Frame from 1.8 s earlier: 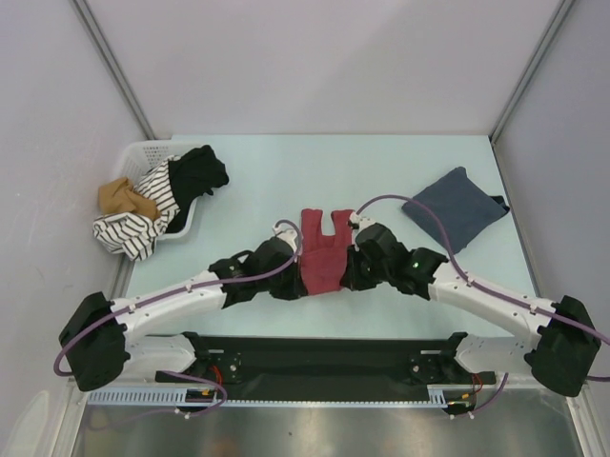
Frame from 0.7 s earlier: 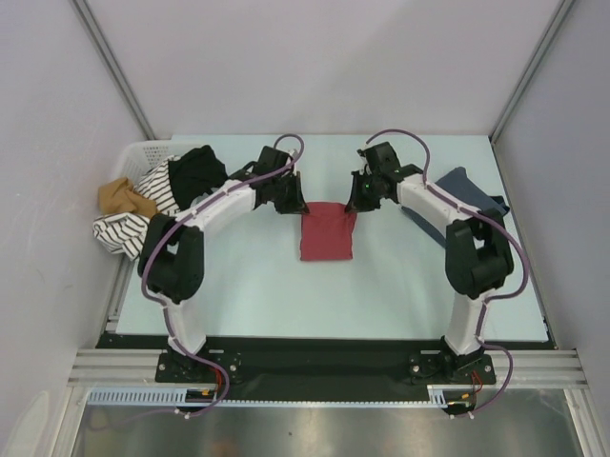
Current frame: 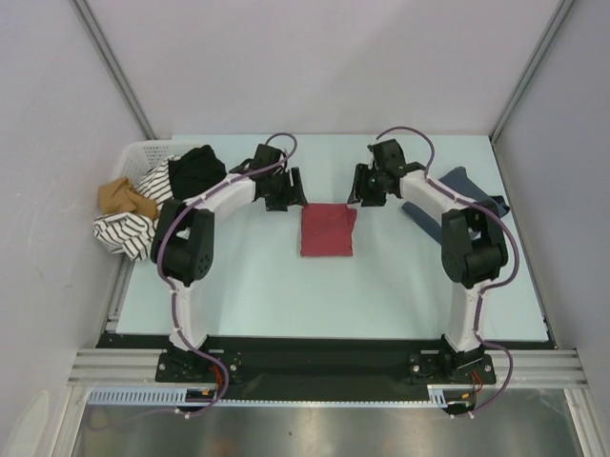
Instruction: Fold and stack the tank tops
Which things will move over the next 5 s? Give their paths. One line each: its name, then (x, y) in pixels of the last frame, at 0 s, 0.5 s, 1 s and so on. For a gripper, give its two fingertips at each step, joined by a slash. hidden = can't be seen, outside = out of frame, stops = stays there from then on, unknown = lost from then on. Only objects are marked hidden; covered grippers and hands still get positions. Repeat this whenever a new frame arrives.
robot's left gripper: (288, 209)/(307, 205) (312, 219)/(314, 219) (306, 234)/(310, 233) (321, 230)/(326, 230) (315, 252)/(321, 252) (293, 238)/(315, 237) (290, 229)/(310, 227) (309, 225)/(310, 225) (303, 227)/(305, 226) stops
robot's right gripper: (349, 202)/(361, 204) (335, 224)/(335, 224) (345, 238)/(345, 238) (335, 207)/(335, 207) (333, 215)/(334, 216) (344, 205)/(363, 212) (339, 223)/(359, 227) (342, 226)/(343, 226) (341, 220)/(361, 223) (390, 205)/(412, 206) (397, 208)/(413, 204)

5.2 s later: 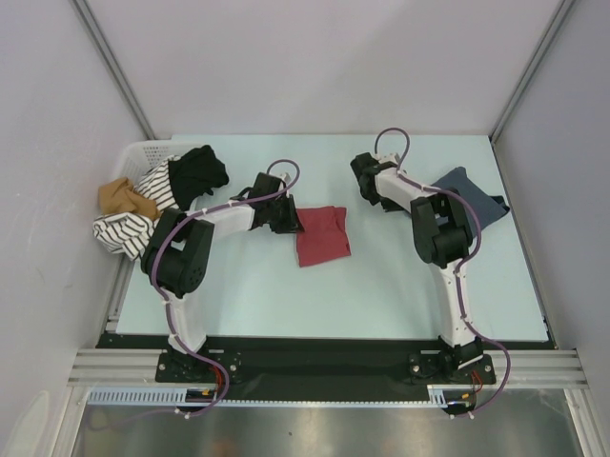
red tank top: (322, 236) (322, 236) (322, 236) (322, 236) (322, 236) (322, 235) (321, 232) (325, 235) (346, 238) (387, 242) (401, 247)
folded dark blue tank top: (455, 208) (424, 213) (395, 241) stops
robot's left gripper: (300, 230)/(303, 230) (298, 233)/(302, 232) (297, 233)/(301, 232) (291, 235)/(304, 233) (292, 237)/(305, 233) (298, 236)/(307, 233) (306, 228)/(306, 228) (309, 229)/(309, 229) (331, 234)/(331, 234) (374, 237)/(374, 237) (390, 242)/(390, 242)
robot's right gripper: (407, 208)/(417, 205) (388, 237)/(388, 237) (353, 289)/(368, 280) (342, 234)/(364, 231) (326, 220)/(346, 220) (328, 225)/(342, 226) (329, 223)/(329, 223) (330, 216)/(330, 216) (353, 222)/(353, 222) (399, 225)/(399, 225) (413, 232)/(413, 232)

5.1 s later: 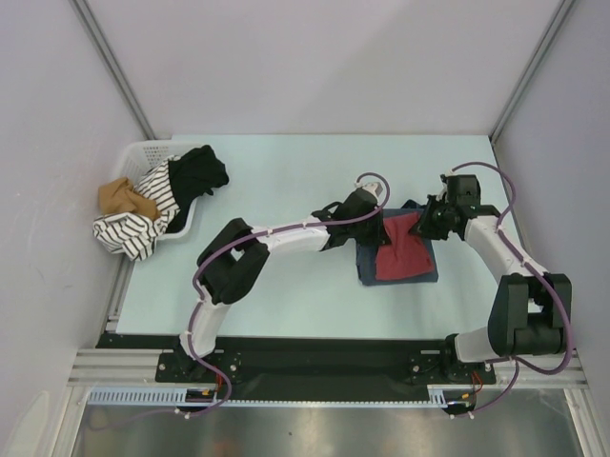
robot's left gripper: (390, 242)/(390, 242) (388, 242)/(388, 242) (389, 240)/(389, 240) (378, 237)/(399, 238) (363, 229)/(386, 228) (377, 224)/(380, 224) (377, 225)/(377, 225) (367, 217)/(386, 218) (378, 210)/(392, 211) (384, 231)/(396, 231) (379, 225)/(395, 227)
robot's right gripper: (412, 232)/(412, 232) (410, 231)/(410, 231) (409, 232)/(409, 232) (403, 231)/(419, 238) (403, 224)/(417, 231) (405, 223)/(405, 223) (409, 218)/(410, 219) (410, 216)/(426, 226) (406, 240)/(406, 240) (401, 265)/(401, 265) (417, 257)/(417, 257)

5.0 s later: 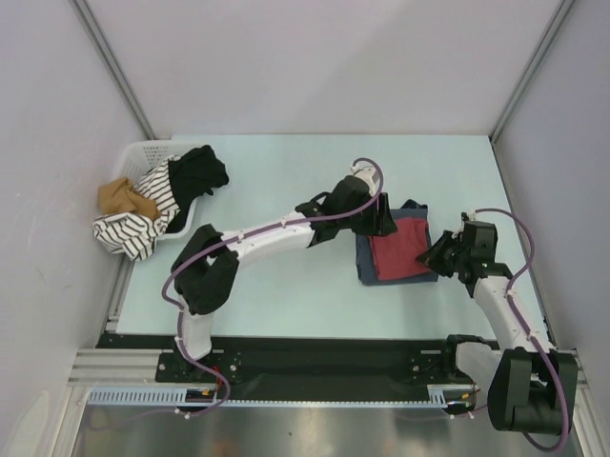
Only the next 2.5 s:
robot's left gripper: (381, 228)/(397, 230) (377, 283)/(387, 284) (352, 268)/(368, 270) (272, 257)/(302, 261) (254, 263)/(283, 271) (248, 264)/(278, 273)
robot's right gripper: (418, 258)/(418, 258) (431, 265)/(431, 265) (425, 240)/(426, 241) (410, 237)/(431, 244) (403, 248)/(428, 252) (404, 250)/(428, 257)

